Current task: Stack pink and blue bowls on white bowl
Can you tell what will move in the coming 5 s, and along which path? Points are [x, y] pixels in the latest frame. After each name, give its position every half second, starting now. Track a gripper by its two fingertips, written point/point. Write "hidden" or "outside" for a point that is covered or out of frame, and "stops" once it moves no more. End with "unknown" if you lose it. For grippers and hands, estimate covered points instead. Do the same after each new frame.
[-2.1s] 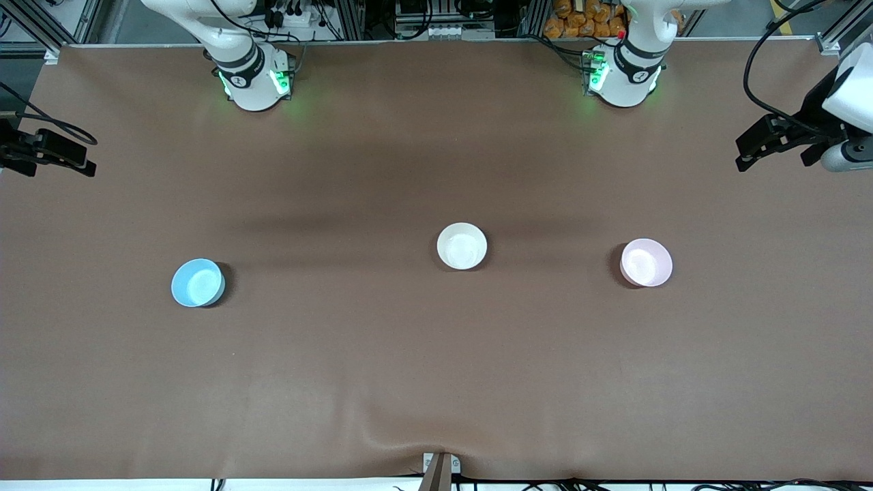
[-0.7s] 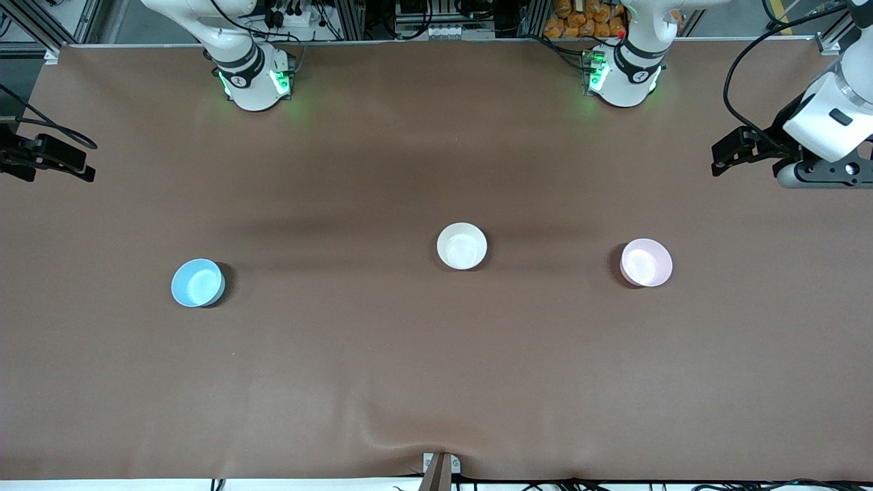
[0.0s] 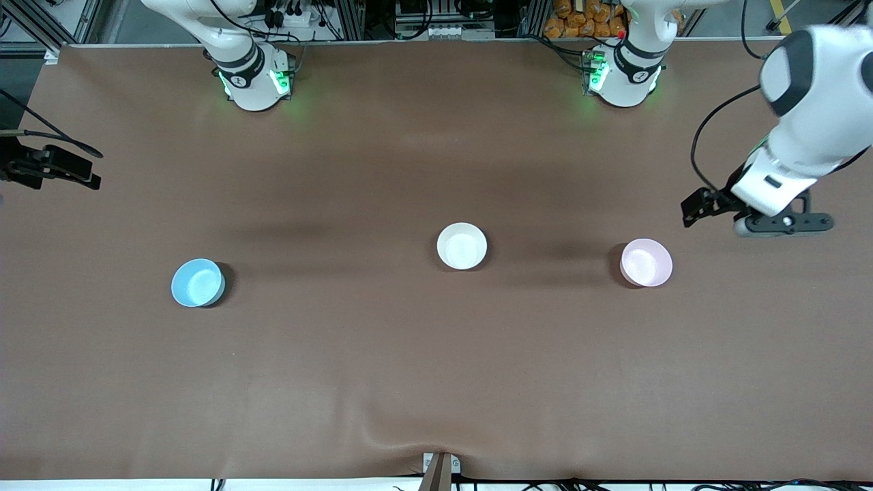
pink bowl: [647, 263] [647, 263] [647, 263] [647, 263] [647, 263] [647, 263] [629, 250] [605, 232] [550, 225] [473, 232] [462, 239]
robot's left gripper: [688, 224]/[734, 222] [670, 247]/[709, 244] [668, 259]/[699, 258] [663, 261]/[684, 261] [665, 262]/[675, 262] [668, 264]/[669, 264] [674, 262]/[675, 262] [653, 234]/[655, 234] [581, 224]/[582, 225] [491, 229]/[492, 229] [483, 236]/[485, 236]
robot's right gripper: [44, 184]/[97, 184] [51, 192]/[103, 192] [72, 219]/[120, 220] [79, 225]/[127, 226] [81, 225]/[128, 226] [81, 226]/[128, 227] [83, 226]/[130, 227] [84, 228]/[131, 229] [89, 252]/[132, 256] [119, 279]/[158, 283] [148, 285]/[184, 289]

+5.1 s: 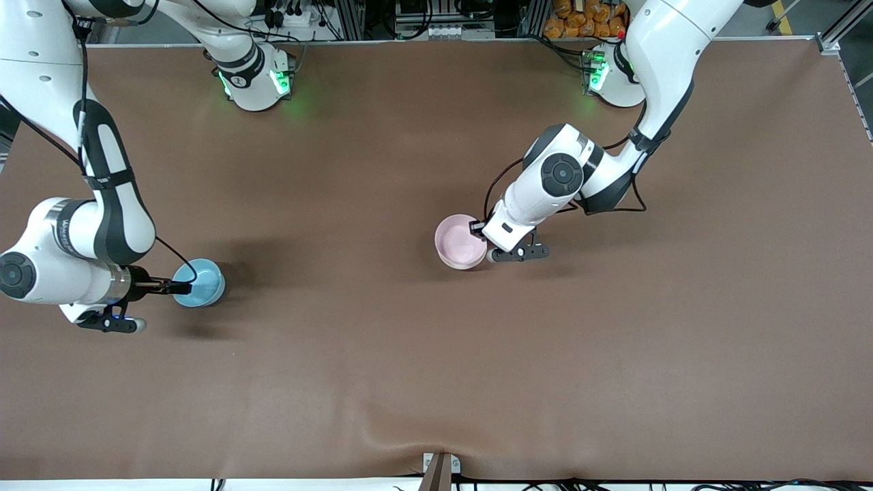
blue bowl: [198, 282] [198, 282] [198, 282] [202, 282] [202, 281] [199, 271] [244, 245] [335, 236] [406, 245] [440, 252] [456, 245]
robot's left gripper: [483, 237]/[484, 237] [485, 241]/[486, 241] [480, 250]/[493, 248] [548, 232]/[591, 224] [665, 188]/[718, 180] [730, 176]/[789, 171] [743, 173]/[802, 167] [743, 170]/[802, 163] [738, 168]/[796, 162] [736, 166]/[795, 161] [731, 165]/[790, 160]
robot's right gripper: [152, 284]/[187, 288] [160, 281]/[194, 285] [165, 276]/[197, 280] [180, 277]/[188, 278] [179, 280]/[180, 280] [174, 266]/[175, 266] [205, 242]/[206, 242] [313, 226]/[314, 226] [390, 239]/[391, 239] [423, 236]/[424, 236] [444, 225]/[445, 226]

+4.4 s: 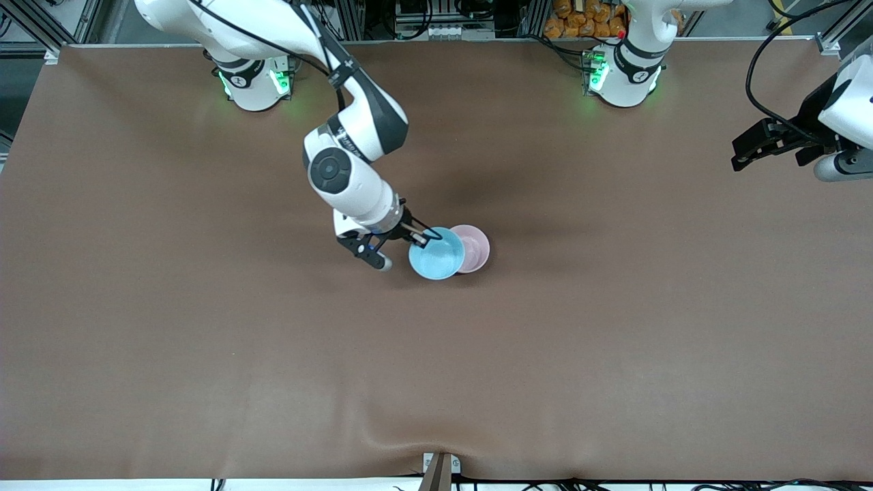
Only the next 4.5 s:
blue bowl: [436, 254] [453, 246] [462, 243] stops
robot's right gripper: [418, 240]/[419, 241] [444, 225]/[445, 225] [444, 230]/[445, 231] [443, 232]/[444, 233] [439, 233]/[455, 244] [368, 255]/[400, 272] [262, 253]/[296, 269] [171, 235]/[209, 246] [88, 200]/[136, 200] [35, 172]/[92, 171]

